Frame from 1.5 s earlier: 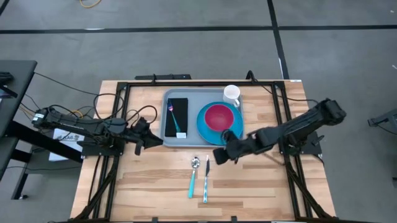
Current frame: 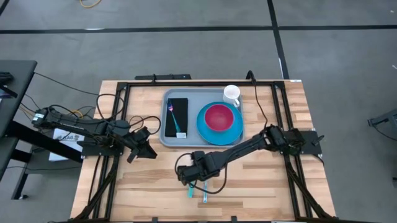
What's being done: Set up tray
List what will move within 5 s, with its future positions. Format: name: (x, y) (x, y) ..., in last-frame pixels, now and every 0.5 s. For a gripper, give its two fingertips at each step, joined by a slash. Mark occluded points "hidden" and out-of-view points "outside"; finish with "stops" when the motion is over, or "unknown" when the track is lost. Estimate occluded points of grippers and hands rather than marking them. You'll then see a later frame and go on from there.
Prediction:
spoon with teal handle: (194, 177) (194, 177) (194, 177) (192, 172) (189, 165) (186, 157) (180, 129) (178, 113) (177, 115) stops
robot's right gripper: (189, 174)/(198, 174) (189, 176)/(197, 176) (190, 176)/(196, 176) (191, 179)/(196, 179) (193, 177)/(194, 177) (184, 158)/(185, 158) (179, 127)/(181, 127) (177, 110)/(178, 110) (176, 116)/(177, 116) stops

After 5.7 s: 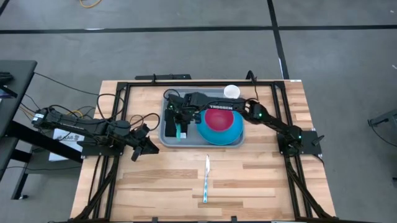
robot's right gripper: (177, 124)/(178, 124) (176, 121)/(177, 121) (177, 116)/(178, 116) (176, 116)/(178, 116) (174, 116)/(180, 116) (177, 120)/(183, 119) (188, 161)/(195, 159) (206, 186)/(213, 187) (203, 185)/(210, 185) stops

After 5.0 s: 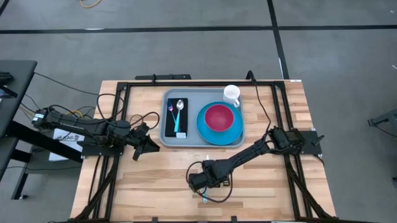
knife with blue patterned handle: (206, 178) (200, 172) (195, 165) (182, 166) (163, 176) stops
robot's right gripper: (203, 186)/(209, 186) (205, 184)/(207, 184) (198, 179)/(199, 179) (185, 161)/(186, 161) (182, 155)/(182, 155) (176, 148)/(176, 148) (187, 129)/(187, 129) (229, 124)/(229, 124) (255, 126)/(255, 126) (266, 122)/(266, 122) (264, 127)/(264, 127)

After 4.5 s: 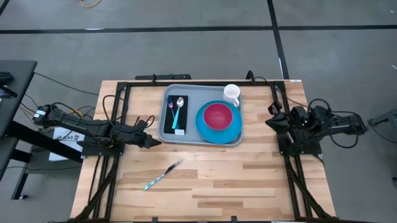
robot's left gripper: (161, 143)/(162, 143) (161, 143)/(162, 143) (161, 143)/(162, 143) (161, 143)/(162, 143) (161, 143)/(162, 143) (161, 143)/(162, 143) (161, 151)/(162, 151) (160, 158)/(162, 160) (160, 170)/(161, 172) (156, 174)/(160, 179) (154, 176)/(158, 181)
robot's right gripper: (266, 122)/(266, 122) (264, 127)/(264, 127) (264, 127)/(264, 127) (267, 126)/(267, 126) (262, 128)/(262, 128) (250, 136)/(250, 136) stops

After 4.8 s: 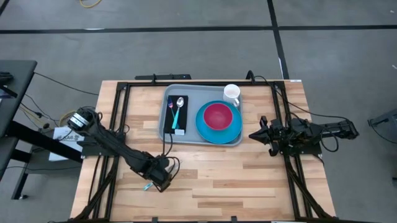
knife with blue patterned handle: (163, 175) (163, 175) (163, 174) (167, 158) (172, 139) (179, 114) (182, 108) stops
robot's left gripper: (156, 174)/(160, 179) (153, 176)/(157, 181) (156, 178)/(157, 179) (159, 179)/(160, 179) (169, 156)/(170, 156) (179, 120)/(180, 120) (184, 113)/(184, 113) stops

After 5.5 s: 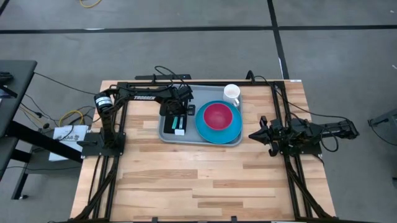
robot's left gripper: (181, 116)/(183, 116) (182, 114)/(186, 114) (172, 108)/(176, 108) (172, 111)/(176, 110) (170, 112)/(174, 111) (169, 113)/(173, 112) (170, 114)/(174, 113) (172, 114)/(173, 114) (171, 114)/(173, 114) (170, 115)/(175, 114) (172, 111)/(177, 111)

